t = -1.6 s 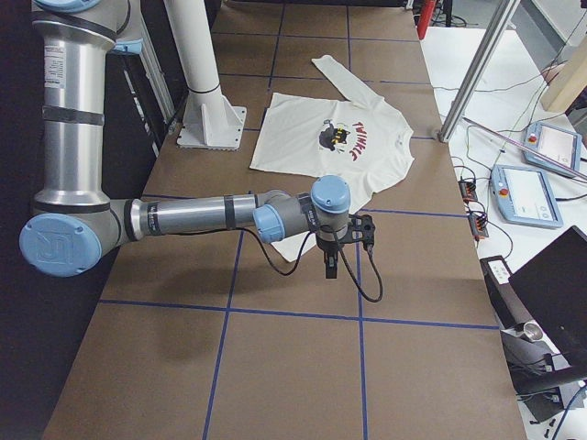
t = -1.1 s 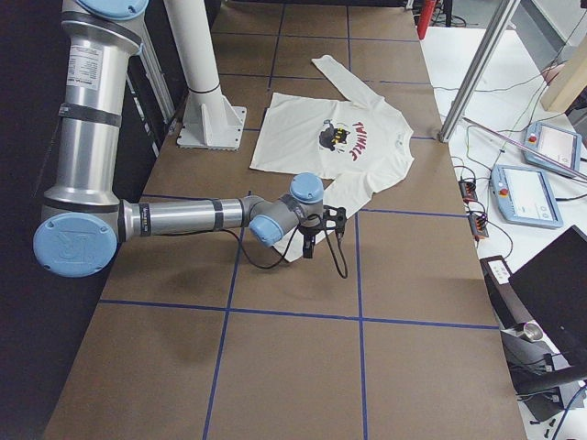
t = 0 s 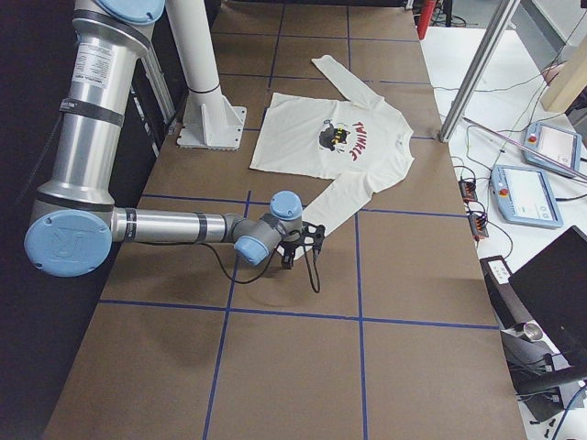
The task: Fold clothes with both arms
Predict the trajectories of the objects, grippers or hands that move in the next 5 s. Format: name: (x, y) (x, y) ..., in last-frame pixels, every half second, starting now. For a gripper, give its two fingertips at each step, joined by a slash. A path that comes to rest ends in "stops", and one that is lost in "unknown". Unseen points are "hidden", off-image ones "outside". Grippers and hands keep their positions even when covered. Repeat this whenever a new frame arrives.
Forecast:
robot's left gripper: outside outside outside outside outside outside (347, 4)/(342, 11) (336, 43)/(335, 51) (329, 54)/(329, 61) stops
robot's right gripper: (294, 247)/(290, 266) (292, 254)/(290, 262) (292, 247)/(292, 248) (321, 182)/(321, 182) (352, 101)/(352, 101) (344, 83)/(344, 83) (343, 70)/(342, 79) (358, 73)/(352, 90) (371, 125)/(365, 143) (370, 142)/(365, 162) (369, 145)/(364, 165)

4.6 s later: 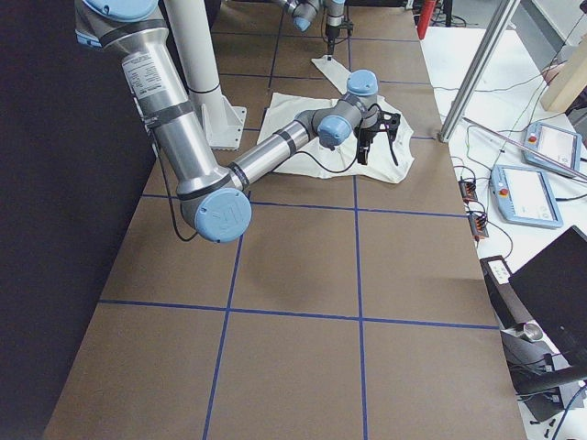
robot's left gripper: (328, 55)/(328, 61) (330, 57)/(330, 57) (341, 56)/(341, 56) (354, 95)/(354, 95) (350, 144)/(351, 145) (346, 141)/(351, 145) (333, 98)/(337, 100) (328, 86)/(332, 87) (331, 85)/(336, 86) (331, 83)/(336, 84) (329, 76)/(333, 77)
robot's right gripper: (370, 143)/(365, 163) (368, 146)/(363, 166) (365, 160)/(361, 182) (360, 183)/(358, 207) (358, 187)/(355, 212) (349, 176)/(346, 200) (316, 151)/(308, 171) (278, 141)/(267, 158) (270, 148)/(258, 163) (268, 148)/(256, 162) (265, 152)/(253, 165)

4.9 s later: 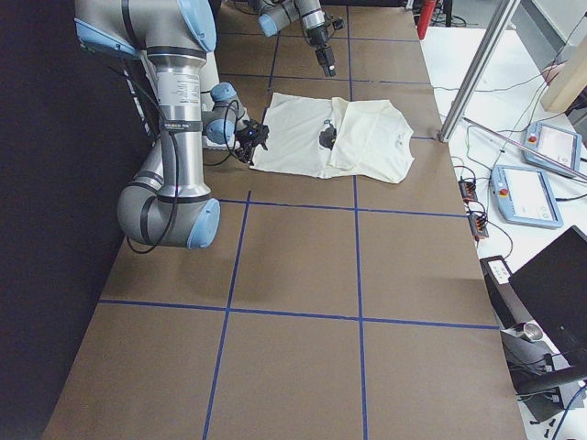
robot's left gripper: (329, 77)/(334, 77) (328, 76)/(333, 77) (328, 77)/(333, 77) (328, 77)/(333, 77) (328, 76)/(333, 77) (301, 84)/(307, 88) (268, 84)/(272, 91) (263, 86)/(266, 94) (264, 90)/(266, 96) (265, 95)/(267, 101) (265, 98)/(268, 105)
robot's right gripper: (266, 150)/(253, 164) (261, 155)/(249, 168) (258, 159)/(249, 170) (257, 163)/(250, 170) (254, 167)/(253, 167) (249, 162)/(249, 162) (244, 163)/(243, 163) stops

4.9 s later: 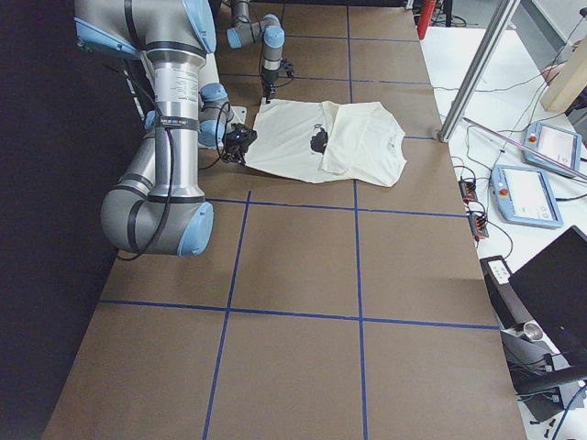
cream long-sleeve printed shirt: (327, 141) (324, 141) (323, 140) (322, 140) (322, 140) (322, 140) (321, 140) (320, 137) (318, 135) (329, 138) (344, 142)
robot's left gripper: (265, 97)/(268, 105) (264, 98)/(267, 104) (261, 95)/(264, 102) (260, 94)/(262, 99) (261, 95)/(262, 100) (260, 95)/(262, 102) (260, 99)/(260, 100) (257, 92)/(257, 92) (257, 74)/(257, 74) (301, 77)/(301, 77) (340, 87)/(340, 87)
robot's right gripper: (244, 164)/(243, 165) (244, 164)/(243, 164) (244, 164)/(244, 165) (244, 165)/(244, 166) (244, 166)/(244, 167) (244, 168)/(244, 168) (244, 168)/(244, 168) (244, 163)/(244, 164) (250, 148)/(250, 148) (295, 149)/(295, 150) (355, 172)/(355, 172)

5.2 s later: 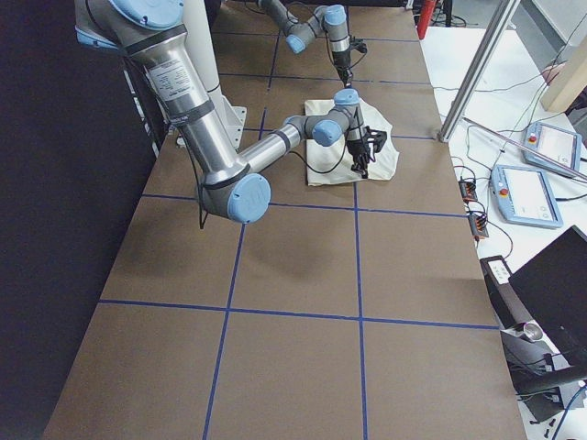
cream long-sleeve printed shirt: (349, 143) (354, 144) (358, 145) (358, 146) (359, 146) (359, 146) (359, 146) (359, 146) (359, 146) (339, 149) (314, 154)
robot's left gripper: (350, 92)/(350, 92) (364, 96)/(364, 96) (370, 91)/(370, 91) (370, 90)/(370, 91) (368, 87)/(371, 89) (365, 83)/(368, 85) stops
robot's right gripper: (369, 179)/(369, 180) (384, 181)/(384, 181) (391, 171)/(391, 172) (392, 179)/(391, 180) (381, 167)/(378, 174) (347, 163)/(340, 174) (341, 167)/(331, 179) (338, 176)/(326, 187) (337, 180)/(326, 190) (328, 182)/(327, 184) (280, 159)/(279, 160)

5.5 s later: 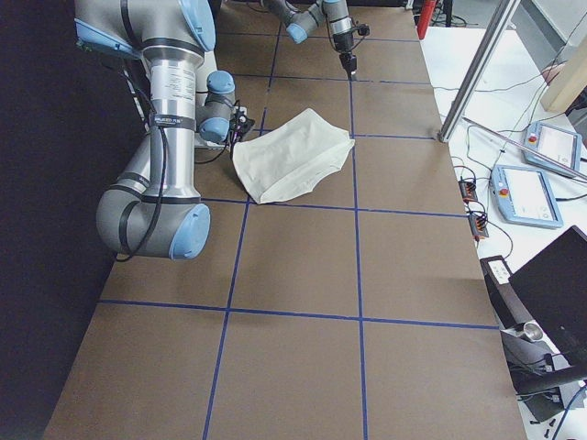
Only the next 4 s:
cream long-sleeve printed shirt: (291, 158) (291, 158) (291, 158) (291, 158) (292, 157) (301, 151) (310, 145) (323, 139) (339, 133)
robot's left gripper: (349, 80)/(351, 81) (321, 83)/(325, 84) (304, 94)/(311, 99) (302, 103)/(308, 109) (304, 109)/(309, 114) (309, 112)/(311, 114) (319, 108)/(319, 108) (365, 98)/(365, 98) (383, 97)/(385, 97)
robot's right gripper: (227, 143)/(226, 144) (262, 125)/(249, 140) (323, 134)/(309, 153) (341, 141)/(328, 161) (343, 142)/(330, 162) (344, 143)/(331, 162) (343, 143)/(331, 162) (342, 133)/(331, 153) (332, 122)/(322, 141)

